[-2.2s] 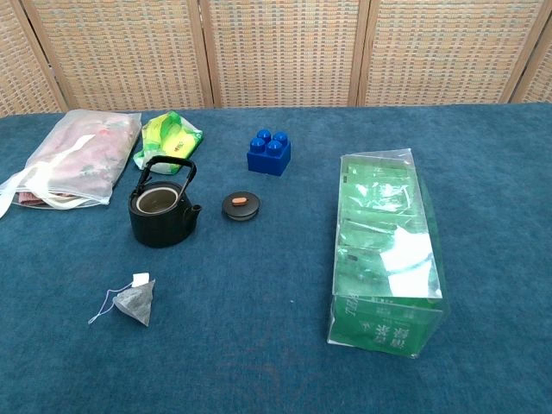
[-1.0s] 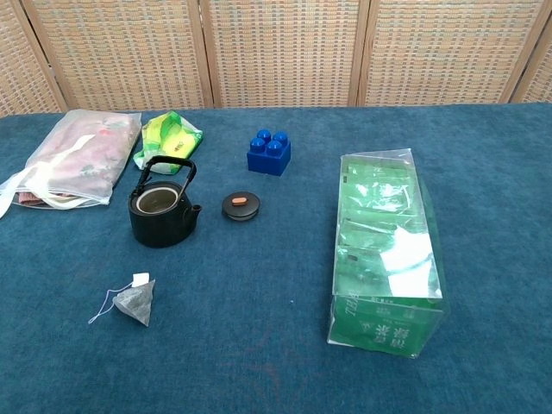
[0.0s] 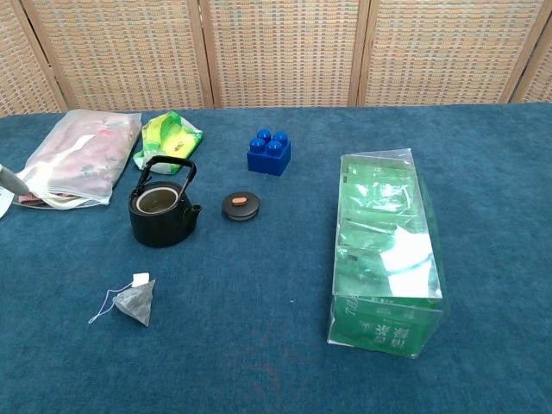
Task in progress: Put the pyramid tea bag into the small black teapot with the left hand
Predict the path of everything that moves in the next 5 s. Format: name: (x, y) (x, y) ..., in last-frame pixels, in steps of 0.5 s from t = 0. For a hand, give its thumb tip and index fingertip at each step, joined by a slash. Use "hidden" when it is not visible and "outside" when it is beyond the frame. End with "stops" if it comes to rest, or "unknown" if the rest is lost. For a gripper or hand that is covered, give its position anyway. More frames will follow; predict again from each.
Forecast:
left robot hand: (0, 223)/(28, 191) (35, 240)/(96, 218) (75, 268)/(137, 251) (89, 288)/(149, 274) (88, 297)/(146, 282) (44, 294)/(103, 277) (0, 283)/(58, 268) (0, 260)/(48, 249) (0, 263)/(34, 237) (0, 263)/(37, 218) (0, 266)/(37, 210)

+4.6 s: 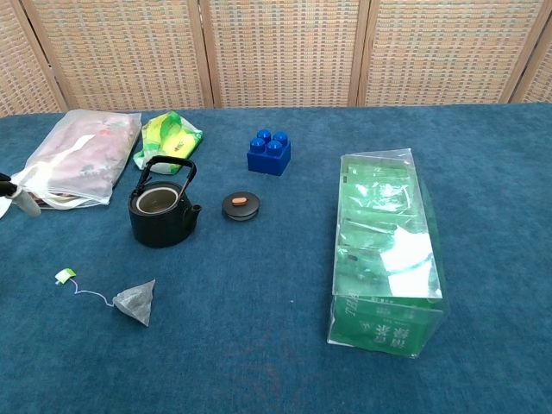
pyramid tea bag: (136, 301) (136, 301) (136, 301) (136, 301) (136, 301) (136, 301) (136, 301) (136, 301) (136, 301) (136, 301) (129, 250)
left robot hand: (0, 263)/(38, 214) (0, 266)/(37, 209) (1, 273)/(34, 216) (29, 271)/(44, 239) (44, 276)/(53, 253) (54, 280)/(63, 262) (64, 282)/(70, 268) (67, 281)/(69, 272) (71, 277)/(70, 273) (76, 244)/(74, 242) (88, 166)/(87, 164)

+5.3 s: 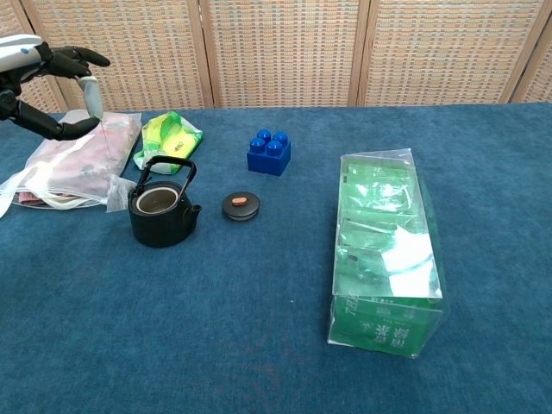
pyramid tea bag: (120, 192) (166, 194) (166, 190) (156, 199) (156, 199) (156, 199) (156, 199) (157, 200) (159, 204) (159, 205) (158, 210)
left robot hand: (99, 119)/(98, 117) (114, 80)/(111, 78) (114, 109)/(111, 107) (86, 157)/(90, 152) (67, 195)/(92, 174) (54, 190)/(92, 154) (67, 193)/(111, 183) (99, 203)/(139, 195) (113, 210)/(151, 202) (110, 192)/(151, 185) (118, 213)/(156, 207)

